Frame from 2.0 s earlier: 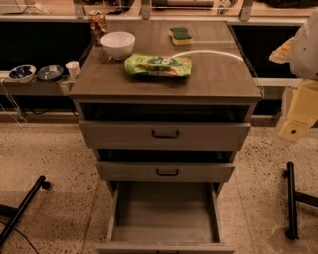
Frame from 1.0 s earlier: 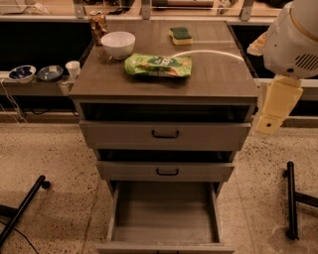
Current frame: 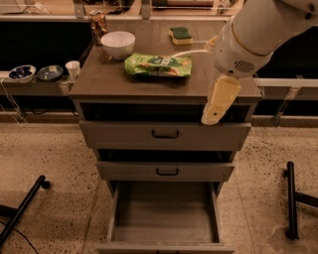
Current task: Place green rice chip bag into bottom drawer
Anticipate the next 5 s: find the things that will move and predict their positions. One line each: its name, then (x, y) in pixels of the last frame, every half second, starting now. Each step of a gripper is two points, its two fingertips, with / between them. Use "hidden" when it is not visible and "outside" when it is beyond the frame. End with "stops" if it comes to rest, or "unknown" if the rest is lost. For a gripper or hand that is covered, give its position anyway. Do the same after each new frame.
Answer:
green rice chip bag: (158, 66) (158, 66) (158, 66) (158, 66) (158, 66) (158, 66) (156, 66) (156, 67) (158, 69) (161, 69) (165, 64)
robot gripper with yellow fingers: (208, 123)/(205, 47) (186, 110)/(186, 41) (167, 100)/(173, 39) (149, 91)/(162, 40) (141, 88)/(158, 44) (141, 88)/(158, 48) (144, 83)/(156, 55) (149, 75)/(153, 63) (152, 77)/(155, 64) (156, 76)/(158, 62) (161, 69)/(165, 54)

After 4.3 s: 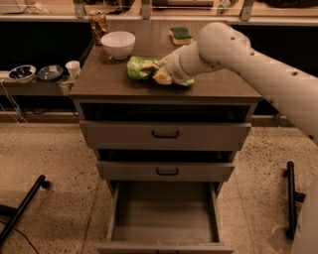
green rice chip bag: (160, 71) (164, 66) (167, 61) (182, 67) (217, 95) (239, 127) (235, 142) (229, 171) (218, 186) (200, 203) (175, 239)
robot gripper with yellow fingers: (155, 78)/(156, 64) (160, 71)/(163, 57) (165, 64)/(169, 49) (179, 69)/(185, 54) (214, 98)/(218, 83) (235, 128)/(239, 115) (232, 142)/(237, 129) (227, 173)/(231, 159) (217, 189)/(221, 175) (202, 206)/(204, 192) (177, 241)/(179, 227)

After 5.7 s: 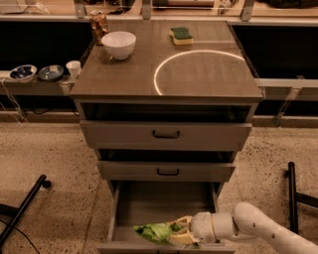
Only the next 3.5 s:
green rice chip bag: (166, 235) (162, 214) (161, 207) (161, 207) (161, 209) (161, 210) (158, 213) (158, 216)
robot gripper with yellow fingers: (170, 237)/(173, 224) (164, 218)/(166, 207) (161, 212)/(164, 203) (161, 212)/(163, 204) (160, 212)/(161, 205) (160, 213)/(161, 206) (158, 215)/(160, 207) (159, 227)/(168, 197)

